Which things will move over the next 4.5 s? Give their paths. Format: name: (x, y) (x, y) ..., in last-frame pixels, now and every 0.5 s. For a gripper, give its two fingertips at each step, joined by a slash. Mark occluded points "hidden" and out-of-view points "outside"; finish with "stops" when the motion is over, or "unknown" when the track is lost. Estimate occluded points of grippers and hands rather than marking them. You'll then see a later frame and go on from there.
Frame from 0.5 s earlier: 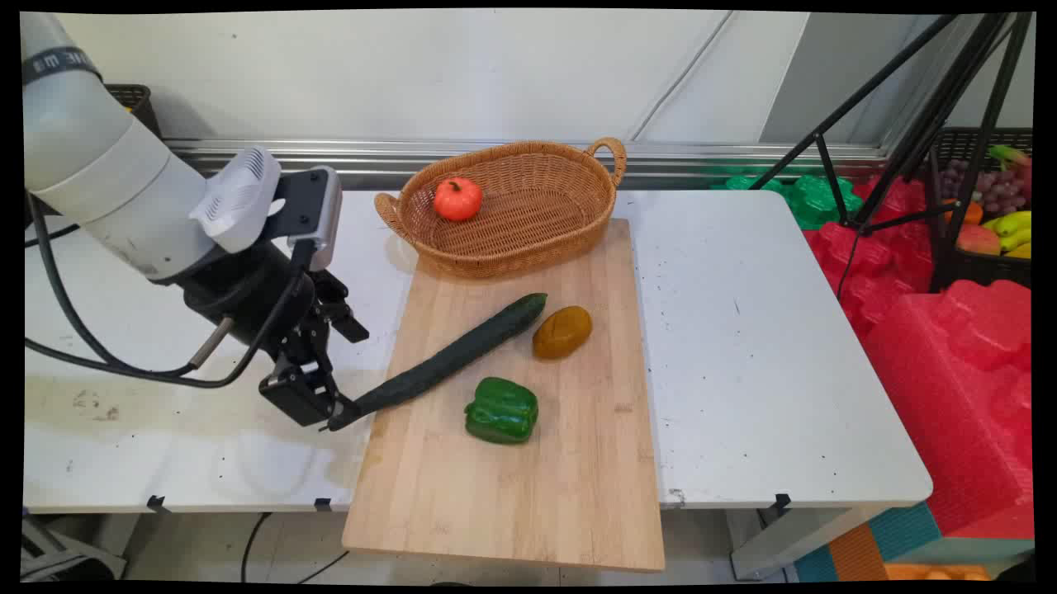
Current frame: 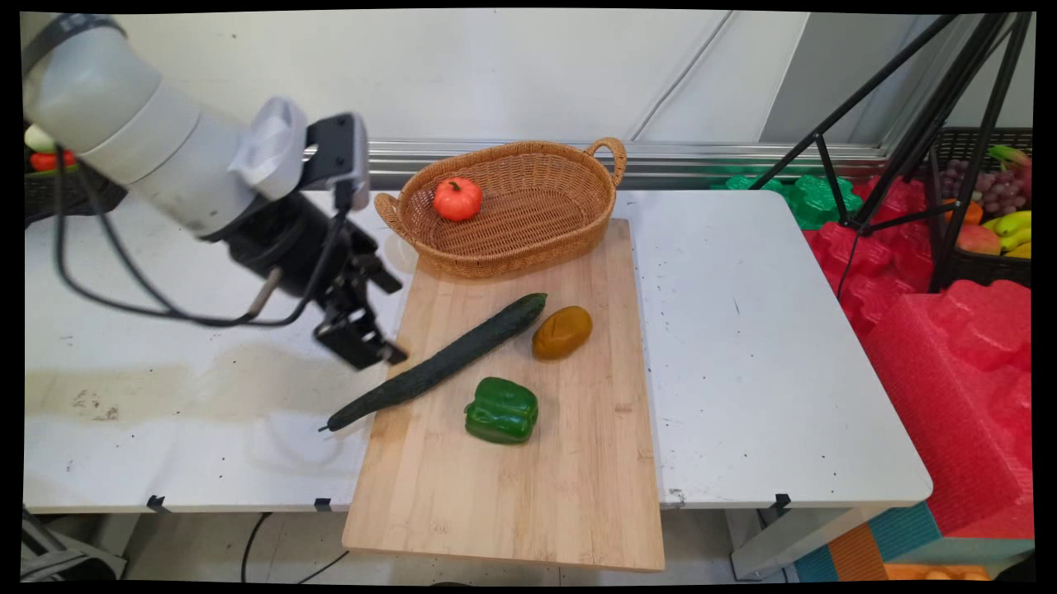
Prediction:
brown oval potato: (561, 332) (561, 332) (561, 332) (561, 332) (561, 332) (562, 331) (566, 315) (565, 270) (542, 244) (518, 217)
black robot gripper: (401, 358)/(396, 287) (470, 332)/(459, 269) (534, 313)/(518, 257) (558, 336)/(543, 284) (566, 349)/(552, 300) (567, 353)/(555, 309) (566, 332)/(557, 303) (565, 287)/(556, 257) (543, 259)/(534, 230) (521, 231)/(512, 204)

